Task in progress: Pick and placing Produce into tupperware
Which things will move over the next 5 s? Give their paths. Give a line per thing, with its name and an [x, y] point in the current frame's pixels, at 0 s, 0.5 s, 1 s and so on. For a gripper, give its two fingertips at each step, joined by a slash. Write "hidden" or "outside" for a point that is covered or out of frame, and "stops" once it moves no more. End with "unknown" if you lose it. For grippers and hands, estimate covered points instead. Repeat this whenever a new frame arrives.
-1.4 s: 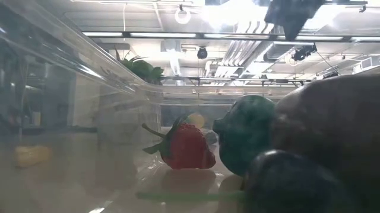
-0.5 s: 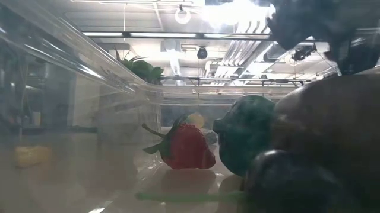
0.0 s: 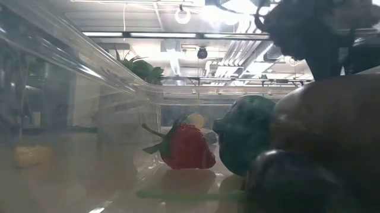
robot's right gripper: [330, 98]/[357, 103] [338, 124]/[369, 129] [340, 134]/[372, 140] [330, 133]/[360, 139] [332, 133]/[362, 139] [340, 149]/[371, 154] [345, 155]/[366, 158] [345, 155]/[365, 158] [330, 152]/[348, 156] [321, 151]/[349, 156] [326, 152]/[349, 156]

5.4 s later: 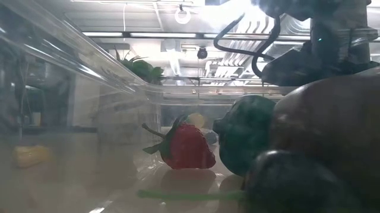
red cherry with stem: hidden hidden hidden hidden hidden hidden hidden [223, 44] [170, 118] [127, 173] [122, 174]
robot's right gripper: [332, 153]/[347, 156] [301, 109]/[312, 114] [249, 38]/[256, 47] outside outside outside outside [221, 35]/[224, 53] [211, 19]/[221, 53] outside/[201, 41] outside

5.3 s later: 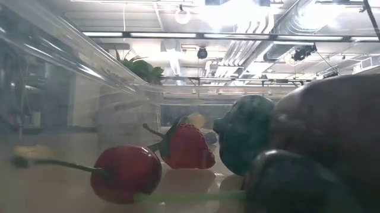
robot's left gripper: outside outside outside [139, 12]/[141, 8] [152, 19]/[154, 16] [151, 20]/[153, 17] [151, 20]/[153, 17] [150, 22]/[151, 19] [150, 20]/[152, 16] [145, 26]/[146, 22] [146, 18]/[146, 13]
robot's right gripper: outside [188, 15]/[197, 18] [190, 40]/[196, 43] [200, 49]/[205, 52] [206, 56]/[211, 58] [201, 75]/[207, 78] [202, 91]/[209, 95] [197, 88]/[206, 93] [193, 87]/[204, 92] [191, 86]/[203, 92] [188, 84]/[205, 93]

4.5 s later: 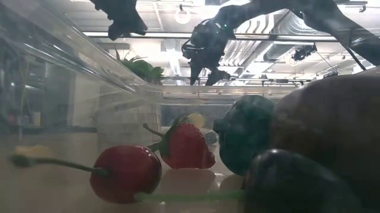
robot's left gripper: [145, 26]/[146, 22] [146, 18]/[146, 13] [144, 13]/[144, 8] [143, 14]/[143, 9] [143, 14]/[143, 9] [143, 14]/[143, 9] [143, 14]/[143, 9] stops
robot's right gripper: [191, 86]/[203, 92] [188, 84]/[205, 93] [180, 80]/[196, 89] [178, 76]/[192, 87] [185, 83]/[199, 91] [181, 96]/[197, 103] [185, 99]/[202, 103] [186, 100]/[203, 103] [183, 109]/[200, 112] [188, 112]/[206, 114] [187, 117]/[205, 119]

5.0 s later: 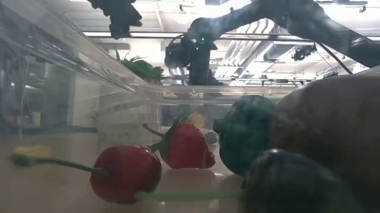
yellow toy pineapple: [196, 121] [195, 121] [194, 121] [193, 121] [193, 121] [192, 121] [192, 121] [192, 121] [190, 109] [189, 96] [188, 84]
robot's right gripper: [187, 117]/[205, 119] [184, 123]/[202, 125] [184, 124]/[202, 126] [186, 124]/[201, 126] [186, 124]/[200, 126] [187, 124]/[199, 125] [187, 124]/[199, 125] [188, 124]/[199, 125] [184, 117]/[195, 119] [180, 100]/[190, 104] [183, 84]/[193, 89]

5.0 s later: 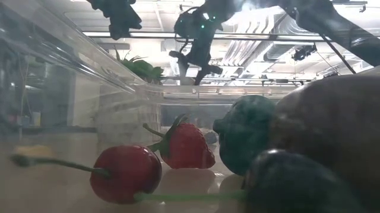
yellow toy pineapple: [188, 84] hidden hidden hidden hidden hidden hidden hidden hidden [249, 6] [260, 26]
robot's left gripper: [140, 19]/[140, 14] [140, 22]/[140, 18] [139, 23]/[140, 18] [133, 22]/[134, 16] [113, 25]/[115, 19] [90, 7]/outside outside outside outside outside outside
robot's right gripper: [183, 84]/[193, 89] [185, 53]/[195, 59] outside/[204, 6] outside outside outside outside outside outside outside/[220, 19] outside/[231, 43]

